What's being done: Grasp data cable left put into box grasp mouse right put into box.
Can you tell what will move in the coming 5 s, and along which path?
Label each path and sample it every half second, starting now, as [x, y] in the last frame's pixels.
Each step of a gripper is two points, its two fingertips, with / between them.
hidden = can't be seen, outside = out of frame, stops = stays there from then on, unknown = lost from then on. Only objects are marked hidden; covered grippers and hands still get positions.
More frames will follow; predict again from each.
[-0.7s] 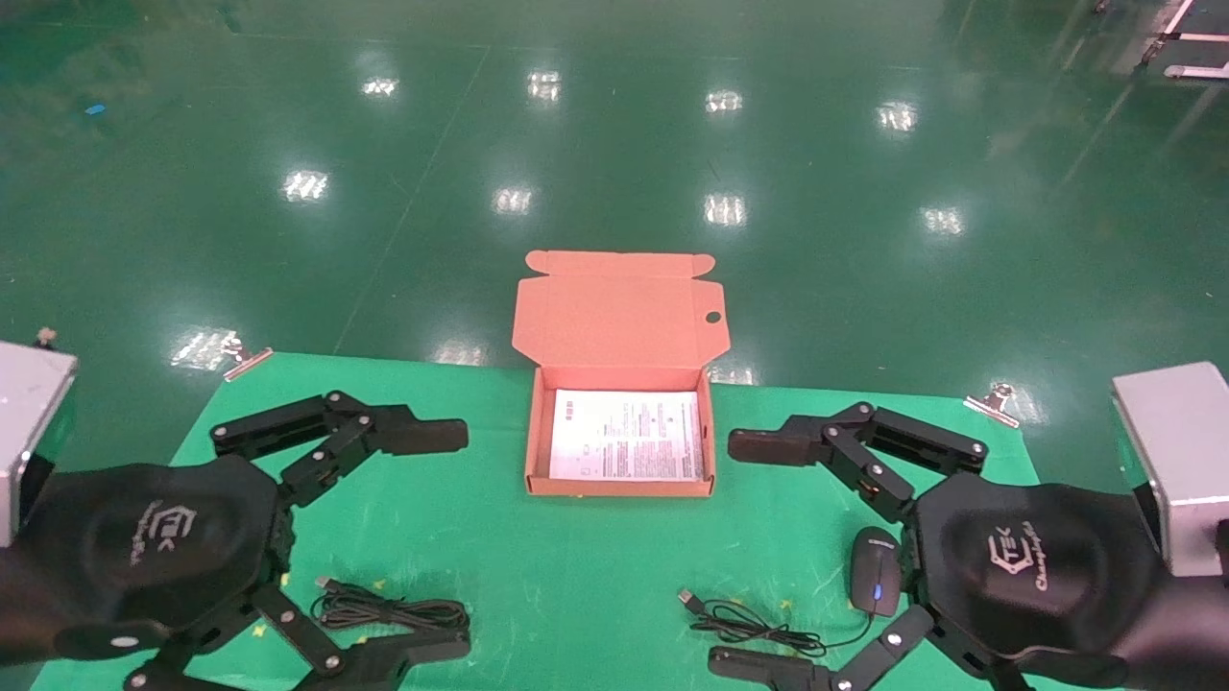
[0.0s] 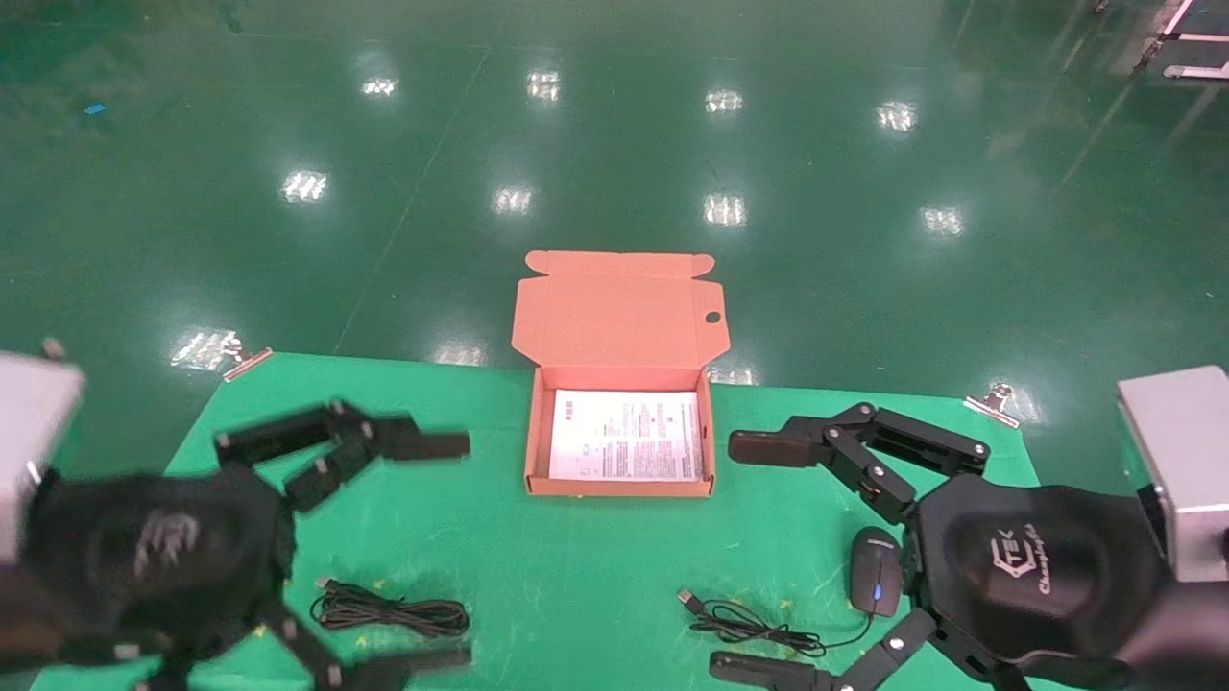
coiled black data cable: [390, 608] [390, 608] [390, 608] [390, 608] [390, 608] [390, 608] [390, 608] [392, 607] [389, 600] [358, 545] [421, 326]
black wired mouse: [874, 572] [874, 572] [874, 572] [874, 572] [874, 572] [874, 572] [874, 572] [874, 572] [874, 566] [855, 511] [743, 353]
robot's left gripper: [455, 646]/[459, 479] [449, 689]/[464, 558] [388, 682]/[415, 581] [371, 673]/[393, 587] [385, 671]/[391, 592] [384, 654]/[385, 581] [385, 648]/[386, 582] [389, 639]/[390, 596] [378, 626]/[378, 611] [366, 463]/[366, 454] [431, 264]/[428, 254]
robot's right gripper: [744, 637]/[750, 478] [773, 669]/[754, 533] [845, 658]/[790, 568] [858, 685]/[806, 604] [825, 687]/[789, 607] [810, 672]/[780, 596] [806, 665]/[780, 597] [798, 654]/[781, 609] [795, 621]/[790, 606] [775, 380]/[776, 374] [664, 189]/[665, 182]

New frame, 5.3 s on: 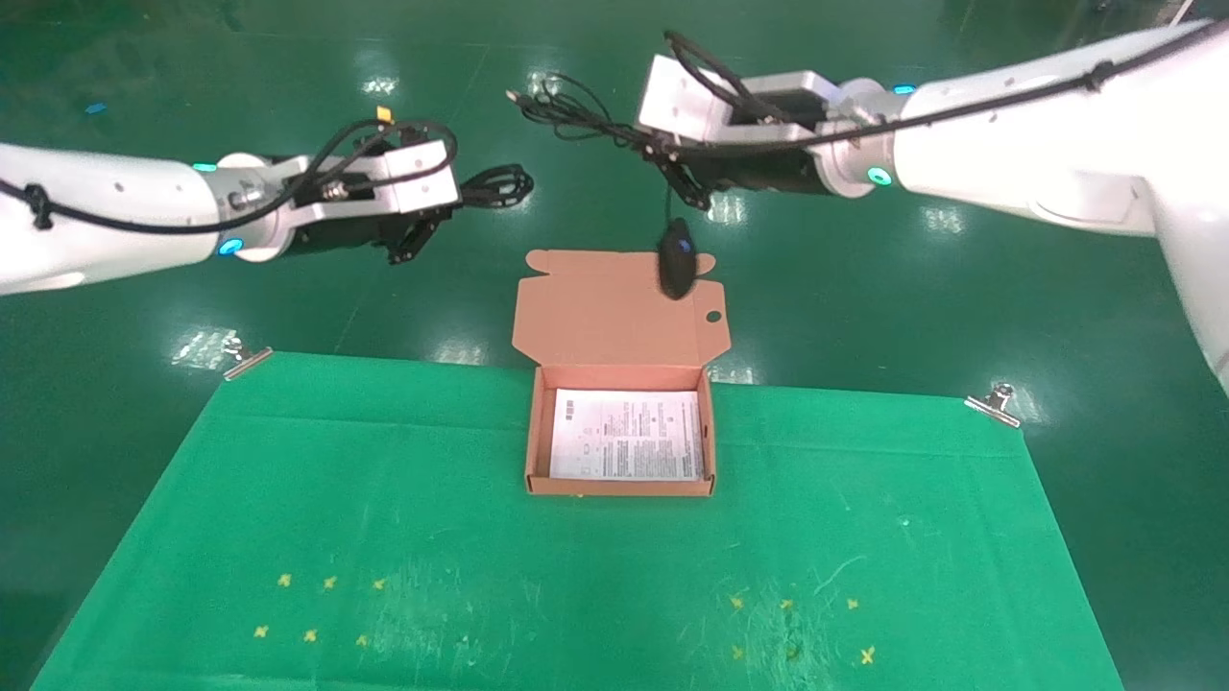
coiled black data cable: [459, 194] [444, 240] [422, 283] [373, 313] [325, 344] [374, 346] [424, 349] [485, 365] [549, 384] [613, 403] [630, 436]
black wired mouse: [676, 257] [654, 288] [631, 324] [611, 378] [590, 432] [598, 445] [607, 458] stops
robot's left gripper: [442, 213]/[440, 203] [441, 224]/[439, 214] [399, 316]/[397, 307] [317, 358]/[316, 350] [303, 364]/[301, 355] [303, 365]/[301, 356] [406, 364]/[404, 355] [563, 380]/[562, 372] [612, 403]/[612, 395] [617, 408]/[617, 399] [609, 339]/[607, 316]
robot's right gripper: [641, 157]/[642, 150] [637, 166]/[638, 160] [611, 242]/[612, 236] [584, 313]/[585, 308] [555, 356]/[556, 351] [596, 397]/[598, 392] [648, 393]/[652, 380] [808, 352]/[824, 311] [867, 364]/[895, 298] [880, 372]/[911, 295] [862, 322]/[896, 241]

